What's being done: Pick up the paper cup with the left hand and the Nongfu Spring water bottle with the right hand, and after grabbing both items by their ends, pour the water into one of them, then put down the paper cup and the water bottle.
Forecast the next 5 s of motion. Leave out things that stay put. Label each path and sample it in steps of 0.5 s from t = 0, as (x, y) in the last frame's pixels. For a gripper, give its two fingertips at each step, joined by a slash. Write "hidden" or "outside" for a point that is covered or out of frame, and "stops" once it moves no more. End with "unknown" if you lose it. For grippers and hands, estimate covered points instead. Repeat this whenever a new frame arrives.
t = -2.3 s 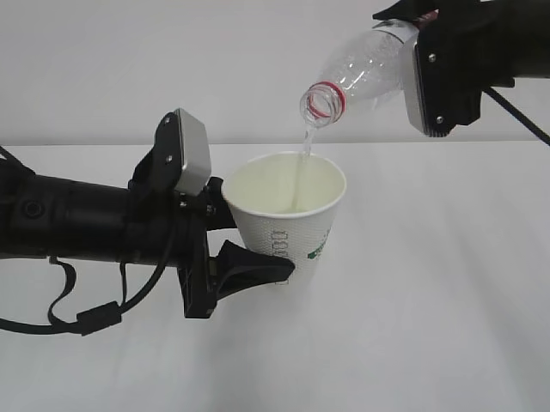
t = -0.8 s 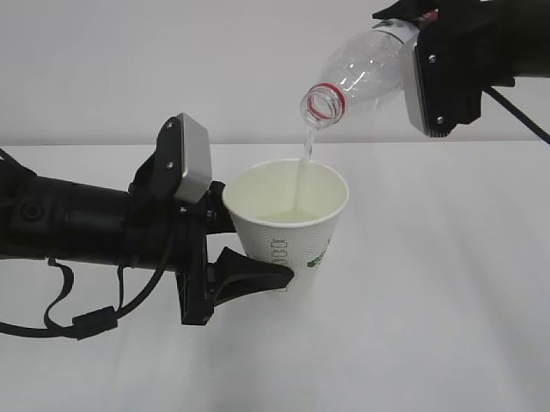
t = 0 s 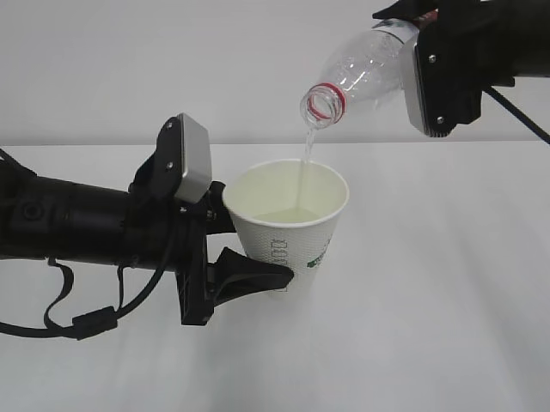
white paper cup: (286, 226) (286, 226) (286, 226) (286, 226) (286, 226) (286, 226) (286, 226) (286, 227) (286, 227) (306, 241) (302, 232)
robot's left gripper: (273, 230)/(284, 272) (273, 230)/(284, 272) (273, 230)/(284, 272) (273, 230)/(284, 272) (273, 230)/(284, 272) (273, 230)/(284, 272) (273, 230)/(284, 272) (273, 231)/(284, 272) (274, 231)/(284, 273) (291, 243)/(300, 288) (288, 238)/(300, 281)

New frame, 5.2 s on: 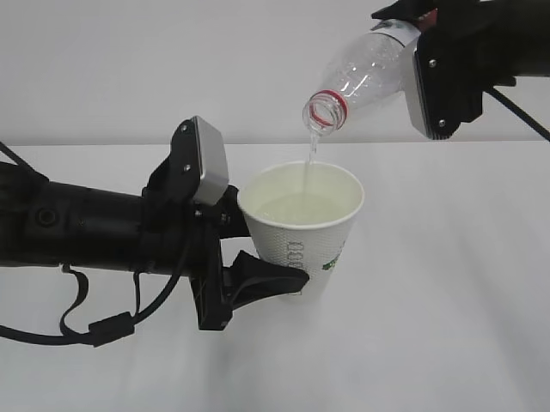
clear water bottle with red label: (383, 60) (383, 60) (382, 55) (378, 52) (378, 40) (378, 29) (377, 24) (369, 27) (361, 31) (361, 35) (381, 51)
robot's right gripper: (393, 71)/(381, 20) (393, 71)/(381, 20) (391, 71)/(380, 20) (379, 71)/(374, 16) (375, 72)/(377, 15) (376, 73)/(387, 18) (373, 71)/(390, 19) (362, 67)/(384, 19) (343, 88)/(364, 48) (342, 90)/(367, 57) (357, 102)/(387, 77)

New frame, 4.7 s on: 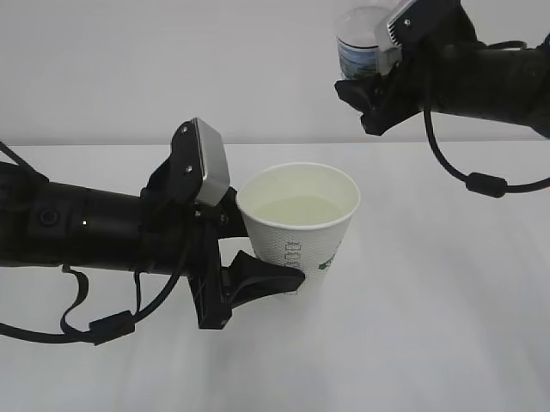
clear water bottle with red label: (364, 36) (395, 63) (427, 95) (466, 120) (507, 142) (516, 139) (511, 142) (490, 152) (469, 162) (458, 166) (458, 166)
robot's right gripper: (343, 93)/(370, 64) (367, 118)/(398, 96) (387, 151)/(421, 134) (419, 165)/(458, 153) (453, 186)/(496, 178) (471, 188)/(516, 183) (454, 171)/(496, 166) (426, 188)/(464, 182) (420, 198)/(456, 192) (413, 197)/(463, 188) (419, 183)/(471, 175)

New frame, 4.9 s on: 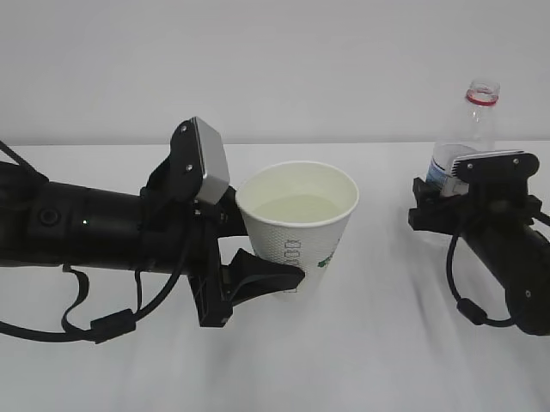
white paper cup: (297, 227) (296, 225) (296, 222) (294, 219) (284, 203) (258, 174) (212, 143) (169, 142) (126, 137) (93, 136) (84, 151)
robot's left gripper: (281, 231)/(295, 272) (280, 229)/(295, 268) (280, 227)/(295, 266) (280, 227)/(295, 266) (268, 214)/(288, 247) (245, 185)/(269, 211) (198, 147)/(227, 165) (161, 159)/(192, 170) (116, 157)/(150, 163) (74, 152)/(110, 155) (75, 173)/(109, 176)
robot's right gripper: (415, 191)/(466, 183) (435, 179)/(489, 170) (452, 193)/(507, 183) (456, 211)/(508, 200) (456, 211)/(508, 200) (456, 211)/(508, 200) (456, 211)/(508, 200) (456, 211)/(508, 200) (456, 211)/(508, 200) (454, 203)/(506, 192) (454, 203)/(506, 192)

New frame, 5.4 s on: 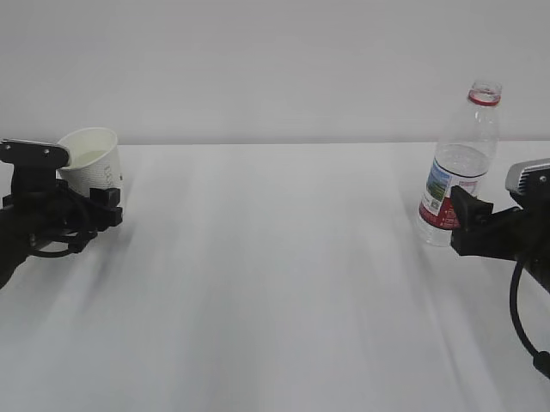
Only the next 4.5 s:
robot's left gripper: (82, 190)/(115, 193) (80, 190)/(118, 194) (73, 188)/(120, 192) (58, 192)/(107, 195) (49, 184)/(100, 189) (22, 146)/(77, 151) outside/(39, 111) outside outside outside
robot's right gripper: (454, 203)/(506, 192) (454, 203)/(506, 192) (454, 203)/(506, 192) (456, 210)/(508, 199) (469, 176)/(524, 164) (490, 178)/(548, 165) (517, 150)/outside (548, 140)/outside outside outside

